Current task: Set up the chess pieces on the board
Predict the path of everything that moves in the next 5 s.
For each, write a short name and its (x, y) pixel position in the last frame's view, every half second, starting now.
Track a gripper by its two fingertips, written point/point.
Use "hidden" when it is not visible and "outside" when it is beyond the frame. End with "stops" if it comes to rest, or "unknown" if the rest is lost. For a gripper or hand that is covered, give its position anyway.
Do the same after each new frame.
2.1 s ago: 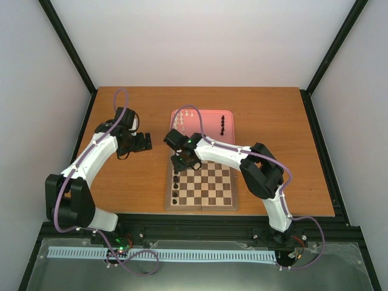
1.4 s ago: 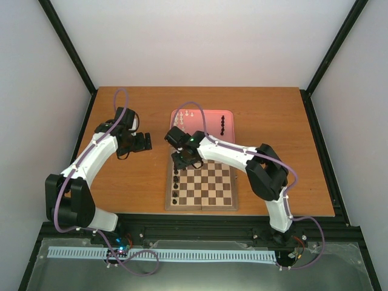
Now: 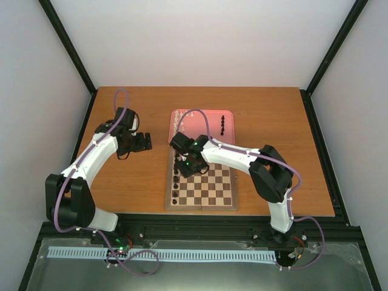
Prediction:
robot's right gripper: (189, 172)/(189, 172) (187, 174)/(187, 174) (187, 175)/(187, 175) (186, 173)/(186, 173) (185, 171)/(186, 171) (185, 170)/(185, 170) (185, 170)/(185, 170) (195, 160)/(203, 157) (215, 132)/(228, 131) (218, 135)/(227, 134) (219, 134)/(223, 133)

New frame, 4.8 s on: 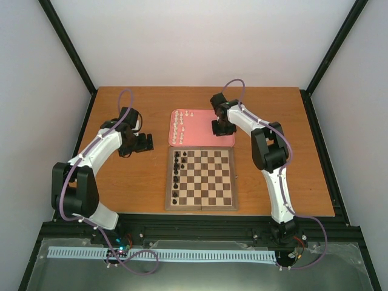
black pawn: hidden (222, 133) (222, 133) (224, 131) hidden hidden hidden hidden hidden hidden (184, 173)
robot's right gripper: (219, 135)/(224, 134) (220, 133)/(222, 133) (222, 134)/(223, 134) (220, 128)/(221, 128) (191, 160)/(192, 160) (184, 169)/(185, 169) (184, 173)/(185, 173) (182, 172)/(183, 171) (181, 172)/(184, 171) (181, 173)/(185, 170) (181, 162)/(189, 158)

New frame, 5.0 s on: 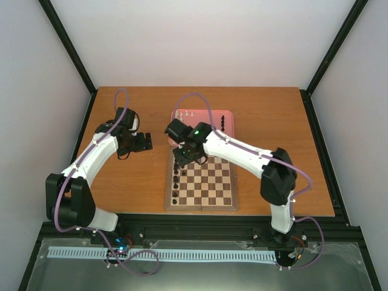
robot's right gripper: (182, 160)/(190, 156) (213, 129)/(224, 128) (218, 129)/(227, 128) (220, 128)/(225, 128) (223, 129)/(223, 129) (224, 128)/(225, 128) (200, 165)/(201, 164) (186, 177)/(186, 177) (183, 178)/(183, 178) stops

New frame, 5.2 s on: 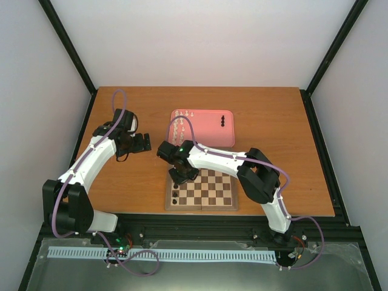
robot's right gripper: (182, 180)/(185, 179) (182, 180)/(185, 178) (180, 178)/(186, 175) (190, 145)/(202, 141) (213, 125)/(222, 124) (218, 119)/(226, 118) (220, 123)/(226, 122) (221, 123)/(225, 123) (223, 124)/(224, 123) (224, 126)/(225, 126) (195, 168)/(196, 167)

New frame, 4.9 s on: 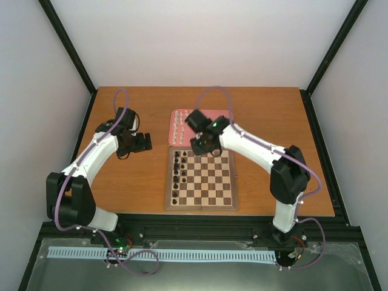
robot's right gripper: (201, 149)/(202, 149) (185, 181)/(186, 180) (181, 187)/(182, 186) (180, 185)/(181, 185) (181, 185)/(182, 185) (182, 188)/(185, 186) (182, 188)/(187, 185) (182, 182)/(186, 180) (188, 189)/(188, 189) (188, 193)/(188, 193) (188, 193)/(188, 193)

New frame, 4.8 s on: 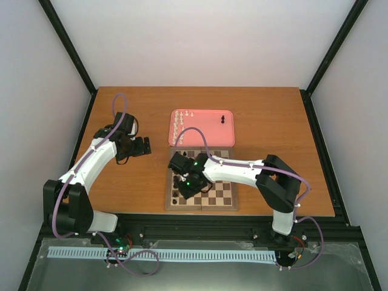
robot's right gripper: (188, 193)/(188, 193) (187, 194)/(187, 194) (187, 193)/(187, 192) (186, 191)/(186, 191) (186, 191)/(186, 191) (192, 182)/(201, 178) (209, 128)/(223, 127) (218, 117)/(227, 117) (218, 122)/(225, 121) (221, 122)/(223, 121) (224, 127)/(225, 127)

